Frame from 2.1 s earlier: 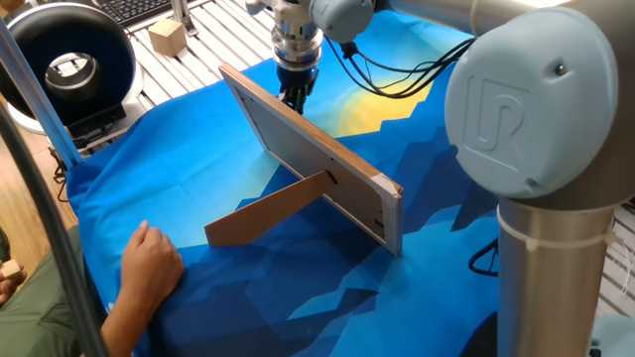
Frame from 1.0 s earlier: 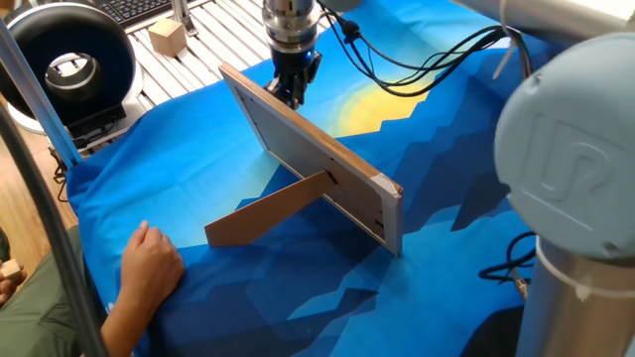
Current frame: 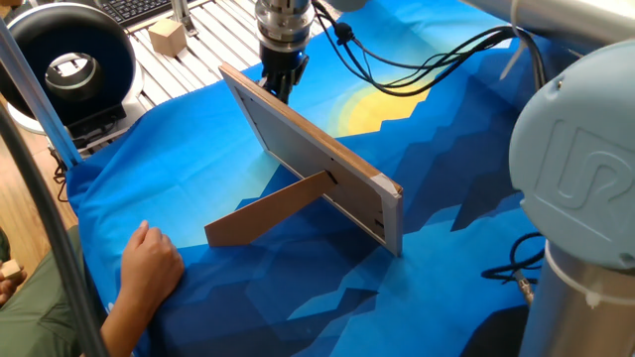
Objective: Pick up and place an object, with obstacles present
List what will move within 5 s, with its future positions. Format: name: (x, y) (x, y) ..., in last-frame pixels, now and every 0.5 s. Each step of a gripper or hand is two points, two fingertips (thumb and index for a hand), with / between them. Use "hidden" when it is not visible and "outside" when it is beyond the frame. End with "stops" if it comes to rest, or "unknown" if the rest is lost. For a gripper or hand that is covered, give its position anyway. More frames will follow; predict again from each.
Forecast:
small wooden block: hidden hidden hidden hidden hidden (280, 92) (274, 90) (264, 86) (265, 87) (281, 90) (288, 86)
gripper: (272, 108)/(272, 108) (279, 107)/(279, 107) (290, 102)/(290, 101) (283, 102)/(284, 102) (271, 102)/(272, 102) (274, 99)/(275, 98) (270, 91)/(270, 91) (255, 85)/(256, 85) (259, 91)/(259, 90) (274, 93)/(274, 92) (286, 86)/(286, 86)

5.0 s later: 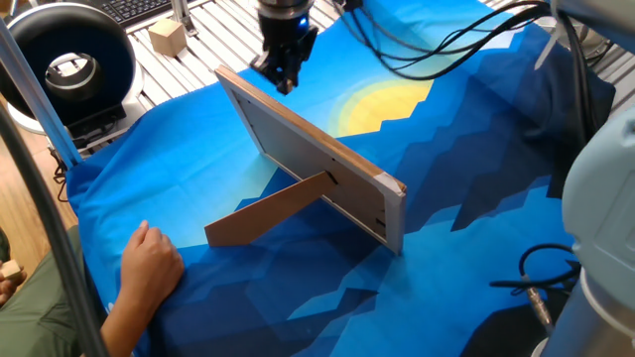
small wooden block: (288, 86) (298, 73) (301, 65) (297, 66) (273, 71) (236, 85) (200, 99) (187, 119) (184, 129) (187, 133) (191, 136)
gripper: (281, 89)/(282, 88) (302, 74)/(302, 73) (296, 67)/(297, 66) (292, 68)/(292, 67) (275, 69)/(276, 68) (248, 63)/(248, 63) (203, 95)/(204, 95) (182, 121)/(183, 120) (179, 132)/(180, 132) (180, 136)/(181, 136) (183, 141)/(190, 136)

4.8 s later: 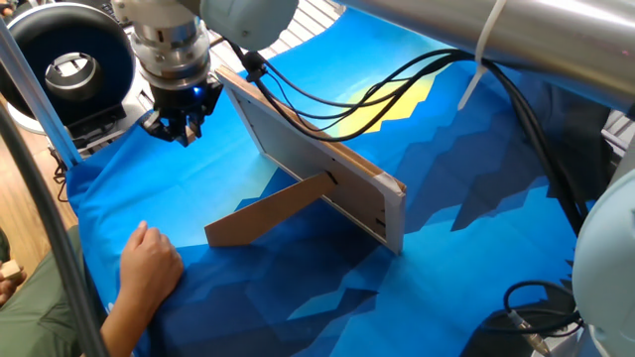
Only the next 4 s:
human hand on the left: (2, 267)/(21, 276) (2, 267)/(21, 276) (2, 267)/(21, 276) (2, 267)/(21, 276) (2, 267)/(21, 276) (3, 269)/(22, 278) (1, 276)/(16, 281) (0, 280)/(13, 283) outside
gripper: (183, 138)/(185, 137) (181, 144)/(197, 133) (183, 146)/(198, 136) (189, 126)/(202, 118) (207, 82)/(221, 72) (252, 56)/(262, 49) (280, 63)/(289, 57) (287, 65)/(295, 61) (293, 65)/(299, 61)

